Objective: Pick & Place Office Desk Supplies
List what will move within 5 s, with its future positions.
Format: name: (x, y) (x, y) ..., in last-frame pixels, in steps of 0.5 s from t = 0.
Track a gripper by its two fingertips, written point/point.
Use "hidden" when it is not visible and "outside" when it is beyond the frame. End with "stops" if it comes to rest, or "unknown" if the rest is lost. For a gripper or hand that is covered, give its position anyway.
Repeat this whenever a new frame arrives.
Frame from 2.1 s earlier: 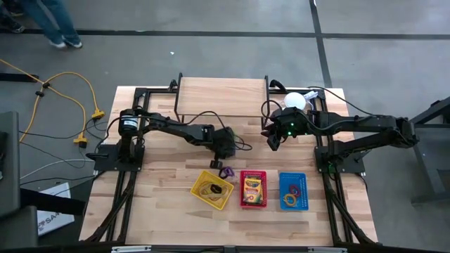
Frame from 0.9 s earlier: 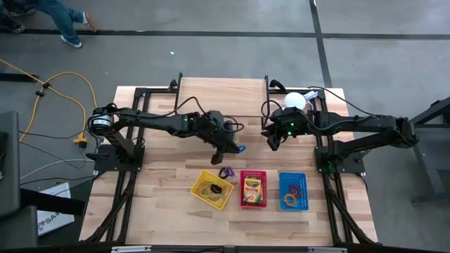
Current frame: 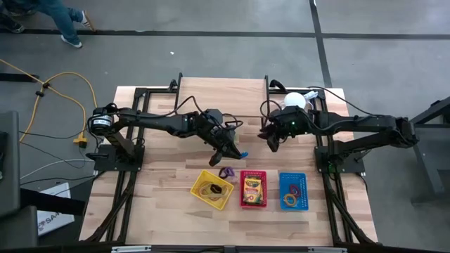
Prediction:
blue scissors: (243, 155) (243, 155) (243, 154) (244, 154) (244, 154) (244, 154) (255, 159) (268, 164) (289, 179) hidden hidden
robot's right gripper: (257, 135)/(259, 131) (250, 152)/(249, 146) (244, 157)/(244, 151) (243, 156)/(242, 151) (243, 155)/(243, 153) (243, 155)/(243, 153) (245, 157)/(245, 155) (267, 165)/(267, 163) (289, 184)/(289, 183) (289, 185)/(289, 184) (290, 192)/(290, 190)

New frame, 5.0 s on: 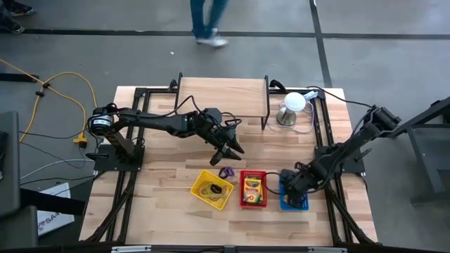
robot's left gripper: (244, 154)/(241, 160) (244, 154)/(241, 160) (244, 154)/(241, 160) (244, 154)/(241, 160) (244, 154)/(241, 160) (244, 154)/(241, 160) (242, 155)/(240, 161) (242, 155)/(240, 161) (234, 155)/(232, 162) (229, 145)/(227, 152) (229, 142)/(227, 149)
robot's right gripper: (290, 192)/(290, 190) (288, 191)/(290, 188) (289, 194)/(291, 188) (286, 185)/(287, 179) (282, 167)/(283, 162) (276, 149)/(278, 144) (276, 136)/(279, 132) stops

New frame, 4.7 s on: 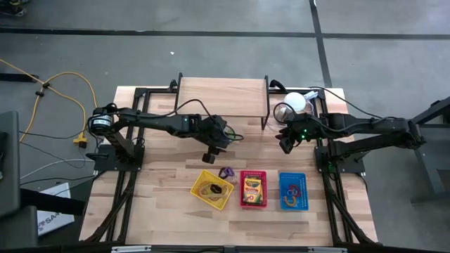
robot's left gripper: (229, 145)/(227, 151) (229, 141)/(227, 148) (238, 143)/(236, 149) (235, 137)/(232, 143) (234, 138)/(231, 144) (233, 136)/(230, 142) (236, 137)/(233, 142) (233, 138)/(230, 143) stops

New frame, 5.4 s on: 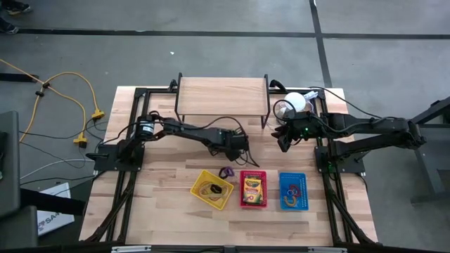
robot's left gripper: (233, 136)/(228, 139) (234, 133)/(229, 136) (232, 136)/(228, 139) (230, 141)/(226, 143) (228, 144)/(225, 147) (227, 146)/(225, 147) (228, 146)/(226, 147) (230, 147)/(229, 148) (232, 146)/(231, 148) (241, 144)/(241, 145) (252, 141)/(251, 142)

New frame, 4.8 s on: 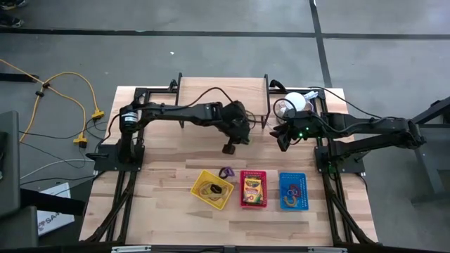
green scissors: hidden hidden (256, 152) (257, 152) (259, 154) (263, 154) (264, 154) (264, 154) (265, 154) (268, 157) (279, 172)
robot's left gripper: (248, 142)/(248, 144) (253, 146)/(252, 148) (258, 154)/(257, 156) (258, 152)/(257, 154) (261, 155)/(260, 157) (264, 154)/(263, 156) (266, 155)/(265, 157) (265, 155)/(264, 157) (265, 155)/(263, 159) (266, 151)/(262, 160) (266, 151)/(262, 160)
robot's right gripper: (270, 133)/(273, 129) (270, 133)/(272, 129) (269, 133)/(272, 129) (272, 149)/(273, 145) (269, 154)/(269, 148) (265, 155)/(264, 149) (262, 156)/(262, 151) (264, 156)/(263, 154) (264, 156)/(263, 155) (264, 157)/(264, 156) (277, 174)/(277, 173)

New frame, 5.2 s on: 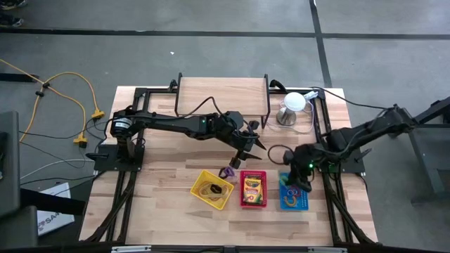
robot's left gripper: (266, 151)/(262, 160) (266, 151)/(262, 160) (266, 151)/(262, 160) (266, 152)/(262, 160) (266, 152)/(262, 160) (266, 150)/(262, 159) (264, 148)/(260, 157) (263, 145)/(259, 154) (262, 145)/(259, 154) (262, 145)/(259, 154) (254, 149)/(251, 157)
robot's right gripper: (285, 184)/(285, 183) (293, 187)/(294, 186) (295, 193)/(295, 192) (295, 193)/(295, 192) (293, 194)/(295, 189) (292, 193)/(294, 187) (289, 183)/(290, 177) (286, 169)/(287, 163) (283, 154)/(284, 149) stops

